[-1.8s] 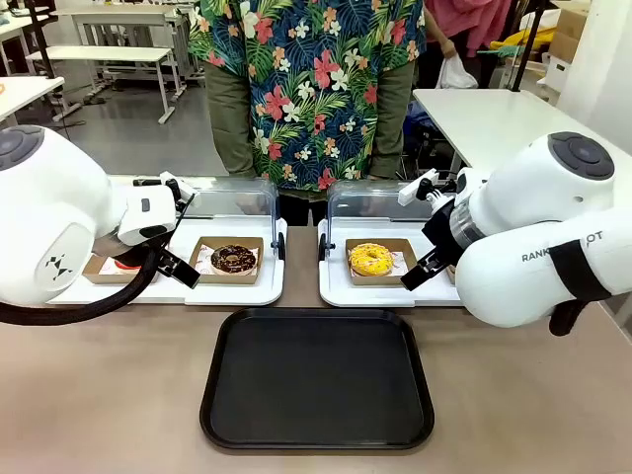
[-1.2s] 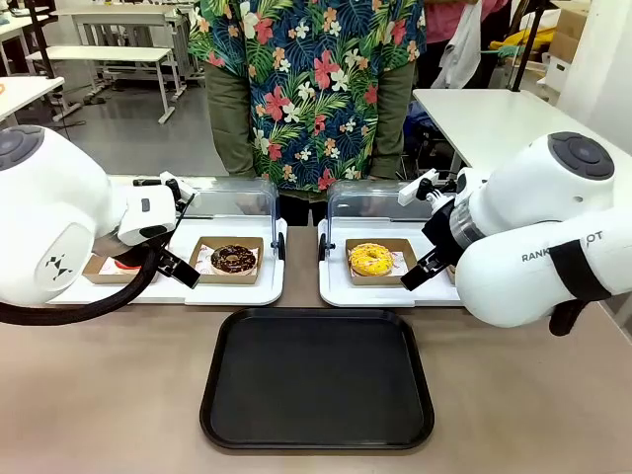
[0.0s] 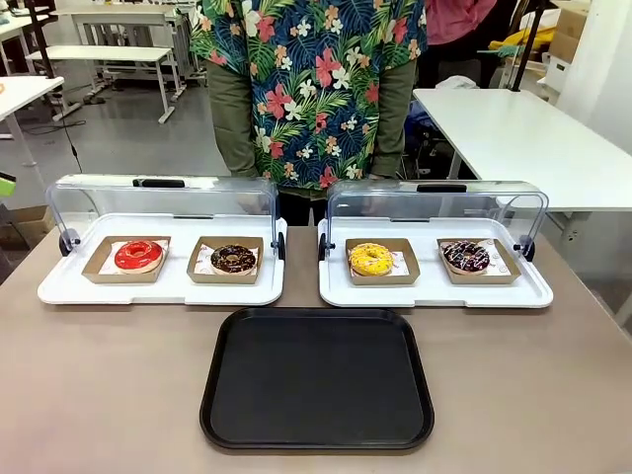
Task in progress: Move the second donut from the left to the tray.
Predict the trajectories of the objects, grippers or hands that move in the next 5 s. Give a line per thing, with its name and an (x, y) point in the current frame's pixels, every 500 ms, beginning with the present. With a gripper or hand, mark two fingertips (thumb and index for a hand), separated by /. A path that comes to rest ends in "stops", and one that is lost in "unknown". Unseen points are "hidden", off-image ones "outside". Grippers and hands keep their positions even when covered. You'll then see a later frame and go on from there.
human hand on the left: (261, 206)/(255, 216) (261, 206)/(255, 216) (261, 206)/(255, 216) (261, 206)/(255, 216) (261, 206)/(255, 216) (261, 206)/(255, 216) (261, 206)/(255, 216) (261, 206)/(255, 216) (261, 206)/(255, 216) (261, 206)/(255, 216) (256, 192)/(254, 204)
robot's left gripper: (14, 191)/(16, 182) (6, 195)/(13, 185) stops

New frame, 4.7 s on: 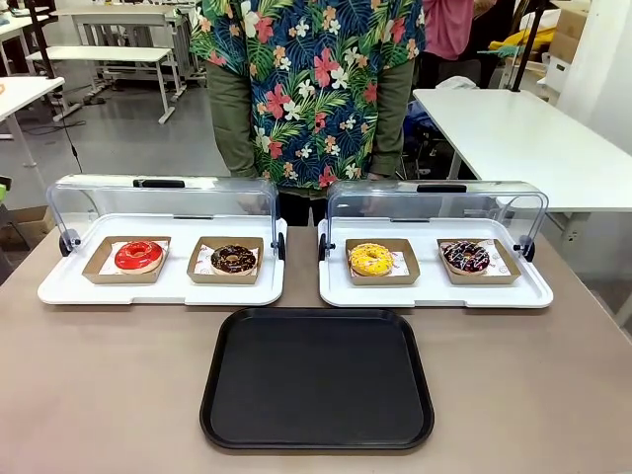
human hand on the left: (261, 206)/(255, 216) (253, 182)/(253, 196) (244, 157)/(251, 176) (237, 140)/(248, 163) (230, 152)/(238, 177) (226, 160)/(232, 186) (224, 160)/(232, 186) (225, 159)/(232, 185) (228, 157)/(233, 185) stops
human hand on the right: (366, 206)/(371, 216) (365, 207)/(370, 217) (364, 207)/(369, 217) (361, 207)/(366, 217) (356, 204)/(361, 215) (348, 200)/(353, 212) (344, 197)/(350, 210) (357, 200)/(362, 212) (376, 204)/(380, 215) (390, 207)/(394, 217) (386, 207)/(390, 217)
robot's left gripper: (2, 194)/(8, 183) (2, 194)/(8, 183) (2, 194)/(8, 183) (2, 194)/(8, 183) (2, 194)/(8, 183) (2, 194)/(8, 183) (2, 194)/(8, 183) (2, 194)/(8, 183) (80, 198)/(82, 178) (156, 251)/(162, 224) (175, 274)/(182, 243)

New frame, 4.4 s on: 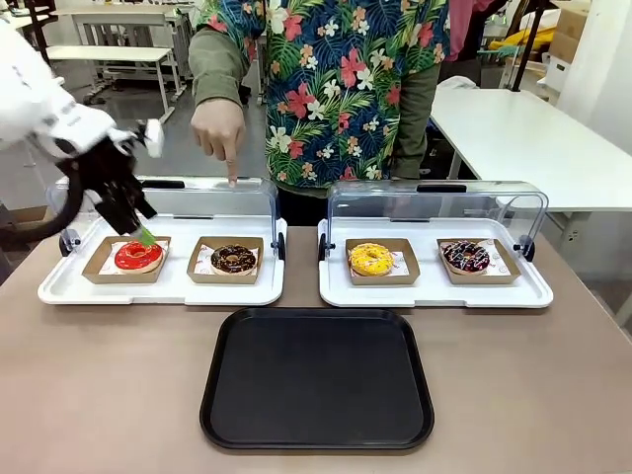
human hand on the left: (230, 156)/(233, 185) (229, 155)/(233, 185) (229, 155)/(233, 185) (228, 154)/(233, 185) (228, 154)/(233, 185) (228, 155)/(233, 185) (228, 155)/(233, 185) (229, 155)/(234, 186) (232, 157)/(235, 184) (238, 160)/(236, 179) (245, 164)/(238, 175)
human hand on the right: (391, 207)/(395, 217) (387, 207)/(391, 217) (383, 207)/(387, 217) (379, 207)/(383, 217) stops
robot's left gripper: (148, 241)/(153, 214) (176, 272)/(182, 241) (176, 272)/(182, 241) (180, 277)/(190, 246) (191, 282)/(200, 251) (191, 289)/(201, 258) (191, 290)/(201, 259) (199, 282)/(201, 276) stops

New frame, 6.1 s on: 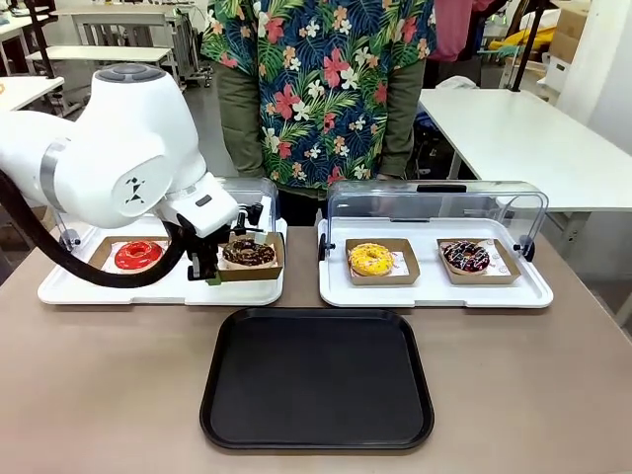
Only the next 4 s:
chocolate sprinkle donut in cardboard box: (246, 256) (268, 286) (296, 322) (315, 347) (313, 348) stops
robot's left gripper: (216, 280)/(216, 279) (237, 312)/(237, 311) (265, 353)/(265, 352) (281, 379)/(281, 378) (283, 392)/(284, 391) (278, 394)/(279, 381) (279, 399)/(282, 368) (278, 382)/(284, 333) (273, 380)/(281, 330)

